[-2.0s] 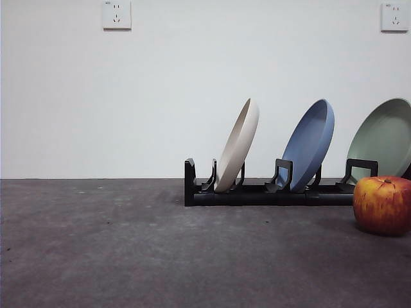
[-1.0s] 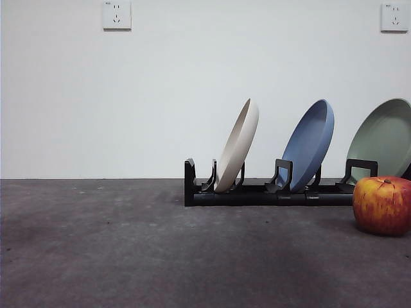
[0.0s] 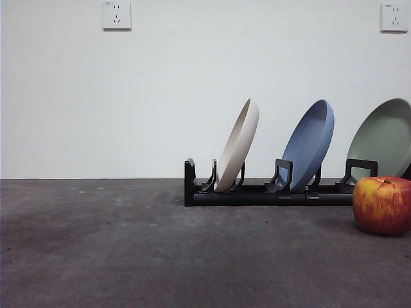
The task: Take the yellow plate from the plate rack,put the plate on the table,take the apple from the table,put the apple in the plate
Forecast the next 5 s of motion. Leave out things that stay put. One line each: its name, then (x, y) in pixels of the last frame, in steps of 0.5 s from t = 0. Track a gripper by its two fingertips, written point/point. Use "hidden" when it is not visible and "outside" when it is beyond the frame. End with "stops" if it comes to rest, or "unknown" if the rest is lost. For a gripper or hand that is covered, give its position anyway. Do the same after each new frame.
pale yellow plate: (237, 146) (237, 146) (237, 146) (237, 146) (237, 146) (237, 146) (237, 146) (237, 146) (237, 146) (239, 143) (245, 120)
left gripper: outside outside outside outside outside (222, 73)/(258, 41) (232, 117)/(268, 95) (239, 121)/(270, 105) (249, 114)/(260, 110) (252, 112)/(260, 112) (256, 83)/(263, 81)

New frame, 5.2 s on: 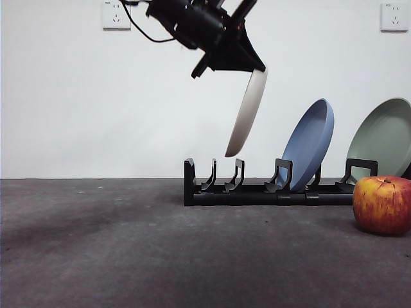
pale yellow plate: (247, 111) (199, 29) (213, 10) (194, 127) (206, 196) (207, 219) (212, 233) stops
red and yellow apple: (384, 205) (384, 205) (384, 205) (384, 205) (384, 205) (384, 205) (384, 205) (384, 205) (384, 205) (386, 205) (374, 180)
left gripper: (258, 72)/(265, 70) outside outside (218, 108)/(224, 118) (233, 191)/(239, 201) (231, 224)/(240, 238) (230, 221)/(250, 243) (228, 176)/(260, 199) outside outside outside
right gripper: outside outside outside outside outside outside outside outside (368, 107)/(410, 114) (357, 190)/(410, 191) (343, 186)/(401, 186)

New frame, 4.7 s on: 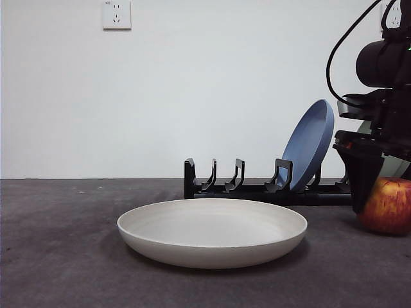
red and yellow apple: (387, 205) (364, 162) (244, 72) (227, 156) (217, 206) stops
right gripper: (357, 213)/(410, 210) (332, 168)/(393, 169) (214, 71)/(263, 88) (196, 164)/(251, 165) (186, 219)/(244, 213) (183, 222)/(249, 219) (181, 148)/(246, 156) (233, 26)/(285, 47) outside outside outside

